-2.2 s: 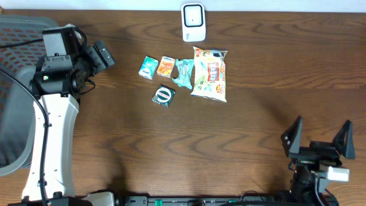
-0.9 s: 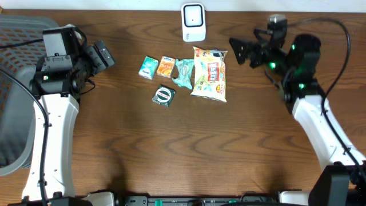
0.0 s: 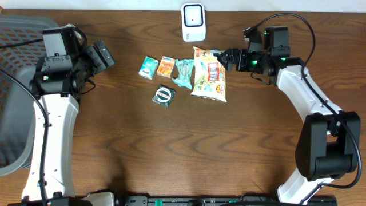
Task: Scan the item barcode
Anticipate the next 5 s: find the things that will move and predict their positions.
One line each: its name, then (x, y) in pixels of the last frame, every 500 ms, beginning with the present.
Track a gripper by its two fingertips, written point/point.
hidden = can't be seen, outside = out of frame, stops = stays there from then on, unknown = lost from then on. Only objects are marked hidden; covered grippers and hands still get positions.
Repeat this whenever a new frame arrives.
yellow snack bag: (209, 74) (209, 74) (209, 74) (209, 73) (209, 72) (209, 71) (209, 69) (228, 65) (246, 61) (249, 61) (254, 59)
robot's right gripper: (218, 57)/(238, 59) (212, 52)/(233, 55) (207, 74)/(226, 77) (215, 72)/(215, 72) (232, 52)/(232, 53) (211, 65)/(223, 66) (213, 65)/(213, 65) (263, 50)/(263, 50) (238, 52)/(255, 51) (230, 61)/(253, 59) (249, 60)/(250, 60)

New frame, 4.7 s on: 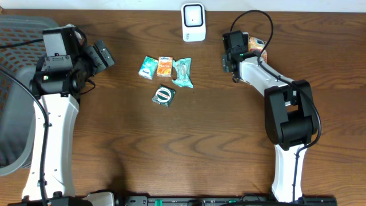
yellow snack bag: (249, 61) (257, 58) (229, 60) (240, 76) (249, 77) (250, 77) (253, 77) (254, 77) (248, 73) (240, 71) (240, 71)
robot's right gripper: (233, 61)/(255, 59) (252, 59)/(252, 59) (226, 60)/(226, 61) (244, 73)/(249, 78) (261, 57)/(261, 57) (245, 67)/(245, 67) (255, 73)/(255, 73) (257, 76)/(257, 76) (242, 73)/(242, 73) (240, 65)/(240, 65) (246, 92)/(246, 92)

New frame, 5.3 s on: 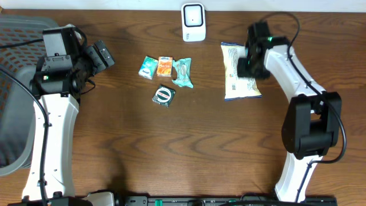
yellow snack bag: (240, 71) (240, 71) (240, 71) (238, 72) (227, 76) (223, 77) (222, 78) (220, 79) (218, 80) (218, 80) (214, 84)
robot's right gripper: (240, 73)/(252, 74) (247, 51)/(272, 53) (244, 56)/(268, 58) (245, 57)/(263, 61) (233, 65)/(240, 68) (231, 70)/(236, 73) (243, 67)/(247, 68) (235, 91)/(235, 91) (230, 60)/(249, 61) (217, 65)/(234, 65) (216, 77)/(216, 77)

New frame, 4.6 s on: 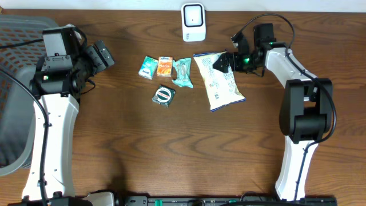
yellow snack bag: (218, 80) (213, 85) (238, 73) (248, 75) (250, 77) (243, 73) (237, 49) (218, 18) (194, 21) (190, 24) (199, 32)
robot's right gripper: (213, 67)/(230, 67) (216, 77)/(216, 77) (241, 62)/(241, 62) (238, 65)/(251, 68) (250, 65)/(272, 69) (241, 72)/(242, 72) (239, 42)/(239, 42) outside (193, 2)/(193, 2) (191, 6)/(191, 6) (191, 11)/(191, 11)

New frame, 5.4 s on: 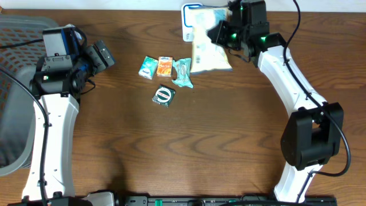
yellow snack bag: (210, 40) (254, 53) (246, 69) (238, 81) (236, 81) (232, 74) (221, 33) (197, 6) (216, 4) (246, 7) (325, 38)
robot's right gripper: (208, 32)/(208, 32) (256, 49)/(256, 49) (231, 75)/(246, 69) (198, 63)/(222, 52) (232, 71)/(258, 67) (234, 79)/(236, 79) (223, 42)/(223, 42) outside outside outside (320, 31)/(350, 34)

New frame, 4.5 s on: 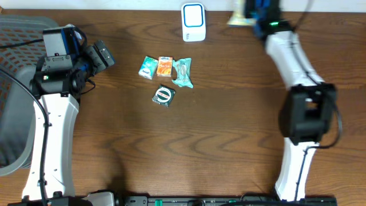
yellow snack bag: (246, 7) (325, 38) (340, 45) stops
teal wipes packet: (182, 73) (182, 73) (182, 73) (182, 73) (182, 73) (184, 73) (188, 73) (192, 74) hidden hidden (188, 76)
robot's right gripper: outside (320, 31)/(350, 34) (267, 28)/(288, 31) (199, 52)/(216, 50) (172, 68)/(187, 63) (167, 72)/(181, 66) (179, 79)/(184, 77) (188, 77)/(203, 70) (188, 83)/(201, 74) (197, 80)/(197, 80) (185, 75)/(185, 75)

